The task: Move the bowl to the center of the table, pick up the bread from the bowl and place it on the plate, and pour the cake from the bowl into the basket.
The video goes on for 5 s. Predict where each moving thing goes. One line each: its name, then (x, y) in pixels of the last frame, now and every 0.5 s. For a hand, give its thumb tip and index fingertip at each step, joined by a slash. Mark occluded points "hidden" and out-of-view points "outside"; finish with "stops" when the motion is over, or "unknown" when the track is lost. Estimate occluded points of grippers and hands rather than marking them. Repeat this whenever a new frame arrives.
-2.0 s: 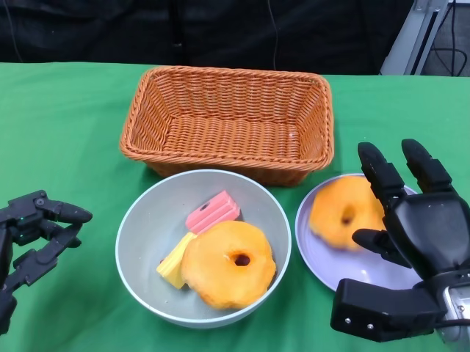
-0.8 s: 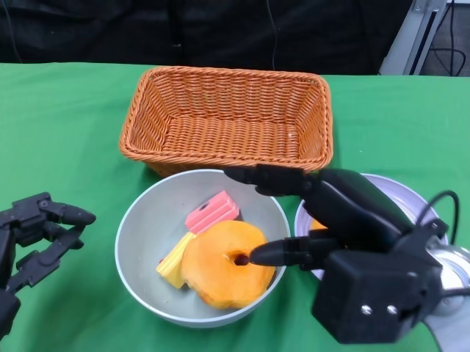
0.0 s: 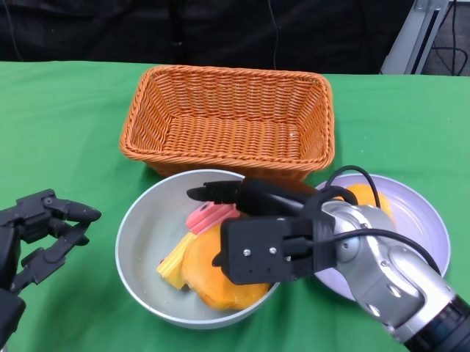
pale blue bowl: (203, 249) (209, 243) (210, 245) (210, 247) (211, 249) (211, 249) (211, 248) (211, 246) stops
orange ring bread with white stripes: (228, 265) (234, 257) (237, 261) (237, 262) (236, 263) (236, 263) (234, 260) (230, 253) (221, 234) (208, 205) (253, 190)
yellow cake slice: (182, 260) (184, 261) (185, 266) (186, 269) (187, 271) (188, 270) (188, 269) (189, 269) stops
salmon pink cake slice: (213, 214) (211, 216) (206, 219) (205, 219) (204, 219) (203, 219) (203, 218) (201, 218) stops
right robot hand: (213, 262)/(188, 193) (217, 268)/(189, 214) (220, 275)/(189, 227) (215, 276)/(178, 227) (212, 278)/(173, 230) (217, 282)/(186, 240) (216, 283)/(185, 245) (216, 279)/(181, 244) (205, 259)/(172, 222) (187, 228)/(159, 186) (230, 199)/(206, 154)

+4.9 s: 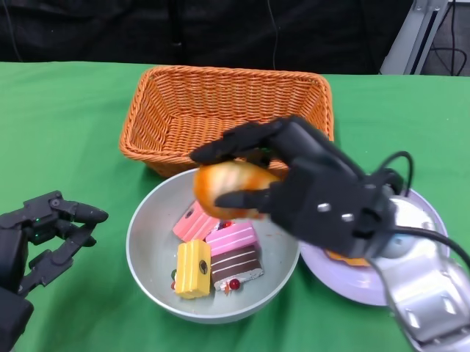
orange ring bread with white stripes: (240, 191) (304, 189) (336, 217) (355, 234) (354, 235) (353, 236) (353, 237) (353, 238) stops
left robot hand: (95, 226)/(107, 216) (92, 225)/(104, 216) (88, 226)/(100, 216) (85, 226)/(97, 216) stops
right robot hand: (216, 201)/(191, 155) (286, 194)/(269, 147) (321, 210)/(311, 171) (341, 221)/(335, 187) (339, 222)/(331, 188) (337, 223)/(327, 189) (336, 226)/(325, 192) (336, 233)/(323, 199) (336, 235)/(324, 199) (337, 237)/(327, 195) (334, 243)/(331, 186)

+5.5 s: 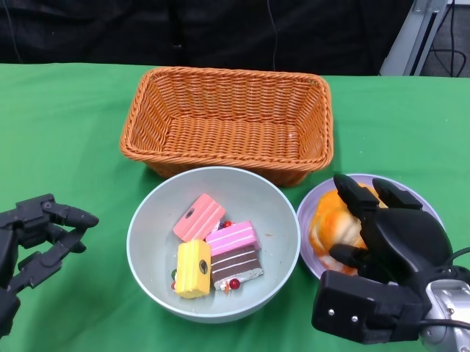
pale blue bowl: (213, 244) (213, 244) (213, 244) (213, 244) (213, 244) (213, 244) (213, 244) (213, 244) (212, 245) (206, 236) (211, 238)
orange ring bread with white stripes: (354, 243) (358, 242) (366, 246) (377, 251) stops
left robot hand: (85, 230)/(98, 221) (86, 230)/(98, 221) (86, 230)/(99, 221) (87, 230)/(99, 221) (94, 237)/(106, 217) (100, 272)/(121, 224) (118, 305)/(157, 250) (132, 311)/(175, 265) (139, 299)/(176, 268) (141, 292)/(174, 269) (142, 292)/(175, 272)
right robot hand: (330, 252)/(336, 175) (335, 231)/(348, 151) (339, 203)/(360, 123) (347, 177)/(369, 103) (359, 190)/(359, 134) (359, 207)/(345, 189) (343, 234)/(327, 224) (381, 239)/(367, 227) (421, 218)/(407, 208) (429, 211)/(415, 202) (427, 212)/(413, 203)

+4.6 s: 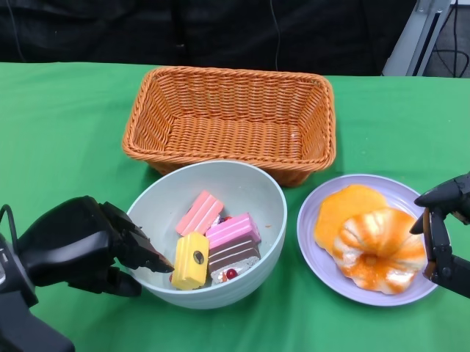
pale blue bowl: (204, 234) (212, 239) (219, 242) (221, 243) (224, 241) (228, 237) (224, 238) (223, 219) (219, 172) (244, 126) (267, 95)
yellow cake slice: (189, 261) (192, 265) (197, 268) (201, 270) (203, 267) (206, 263) (200, 264) (196, 244) (196, 198) (223, 151) hidden
salmon pink cake slice: (200, 215) (202, 217) (201, 218) (201, 220) (204, 216) (208, 213) (202, 217) (198, 203) (196, 160) (222, 119) hidden
magenta striped cake slice: (232, 231) (234, 236) (234, 236) (236, 236) (237, 234) (241, 232) (236, 236) (233, 221) (235, 174) (260, 130) hidden
chocolate cake slice: (234, 260) (237, 265) (241, 265) (243, 265) (244, 263) (248, 260) (243, 263) (239, 245) (242, 194) (268, 146) hidden
left robot hand: (141, 290)/(174, 269) (144, 294)/(177, 275) (155, 305)/(188, 291) (161, 313)/(193, 304) (164, 309)/(197, 299) (173, 304)/(198, 298) (168, 301)/(192, 289) (164, 276)/(186, 258) (166, 234)/(185, 208) (196, 188)/(212, 156) (232, 146)/(238, 110)
right robot hand: (429, 210)/(415, 202) (428, 211)/(415, 203) (433, 208)/(421, 200) (436, 205)/(424, 195) (438, 204)/(426, 194) (438, 204)/(427, 194) (435, 204)/(424, 195) (433, 205)/(422, 195) (433, 205)/(422, 196) (431, 206)/(419, 196) (427, 209)/(414, 199)

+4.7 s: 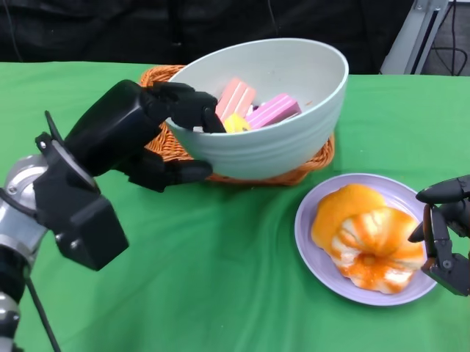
pale blue bowl: (257, 108) (274, 87) (291, 65) (301, 50) (288, 58) (278, 62) (275, 59) (278, 54) (283, 44) (266, 35) (225, 55)
yellow cake slice: (236, 132) hidden hidden hidden hidden hidden (278, 128) (285, 129) (295, 130) stops
salmon pink cake slice: (234, 103) hidden hidden hidden hidden hidden (261, 144) stops
magenta striped cake slice: (272, 113) hidden hidden hidden hidden (249, 129) (229, 136) (222, 139) stops
chocolate cake slice: (281, 127) hidden hidden hidden hidden hidden (239, 130) stops
left robot hand: (211, 169)/(226, 135) (245, 131)/(246, 93) (279, 92)/(265, 51) (301, 58)/(276, 20) (275, 39)/(251, 33) (255, 23)/(233, 40) (246, 13)/(225, 40) (243, 5)/(225, 36) (251, 1)/(231, 23) (256, 38)/(233, 15) (220, 124)/(209, 67)
right robot hand: (430, 206)/(417, 197) (425, 211)/(413, 201) (421, 215)/(408, 205) (417, 219)/(404, 210) (414, 221)/(402, 212) stops

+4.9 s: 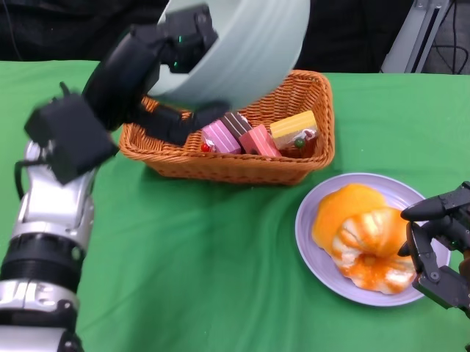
pale blue bowl: (231, 40) (201, 118) (171, 197) (176, 237) (183, 253) (196, 244) (192, 250) stops
left robot hand: (228, 106)/(214, 45) (185, 194)/(186, 151) (141, 282)/(158, 257) (141, 314)/(161, 292) (147, 329)/(168, 309) (163, 326)/(194, 294) (154, 339)/(206, 256) (174, 273)/(185, 209) (194, 208)/(164, 161) (162, 230)/(154, 216) (131, 252)/(144, 271)
right robot hand: (413, 223)/(402, 214) (414, 219)/(403, 210) (415, 216)/(404, 207) (413, 214)/(404, 205) (410, 214)/(402, 205) (410, 218)/(401, 209) (406, 220)/(396, 212) (395, 224)/(386, 216) (385, 228)/(376, 219) (383, 238)/(374, 229) (381, 247)/(371, 238)

